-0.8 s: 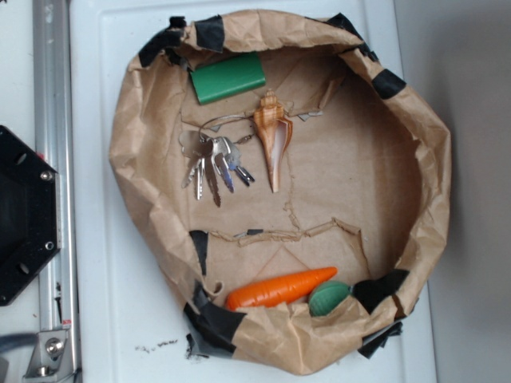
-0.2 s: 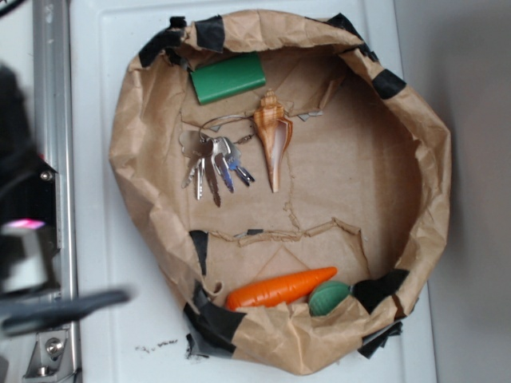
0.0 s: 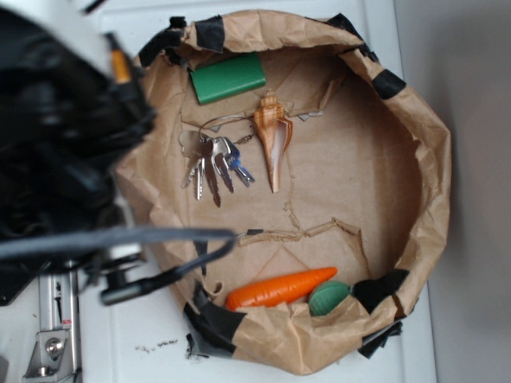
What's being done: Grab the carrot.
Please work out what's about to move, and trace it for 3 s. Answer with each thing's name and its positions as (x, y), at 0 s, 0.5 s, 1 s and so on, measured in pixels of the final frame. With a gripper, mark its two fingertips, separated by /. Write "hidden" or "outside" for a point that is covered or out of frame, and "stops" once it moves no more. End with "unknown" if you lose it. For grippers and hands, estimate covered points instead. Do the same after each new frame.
orange toy carrot: (279, 290) (279, 290) (279, 290) (288, 281) (292, 271) (263, 219) (246, 188)
green dimpled ball: (330, 302) (330, 302) (330, 302) (334, 305) (323, 293) (307, 290) (297, 289)
black robot gripper: (100, 227)/(92, 152) (236, 217)/(228, 152) (275, 281)/(265, 222) (290, 295)/(277, 238) (297, 290)/(287, 255) (270, 239)/(261, 202) (254, 207)/(245, 171)

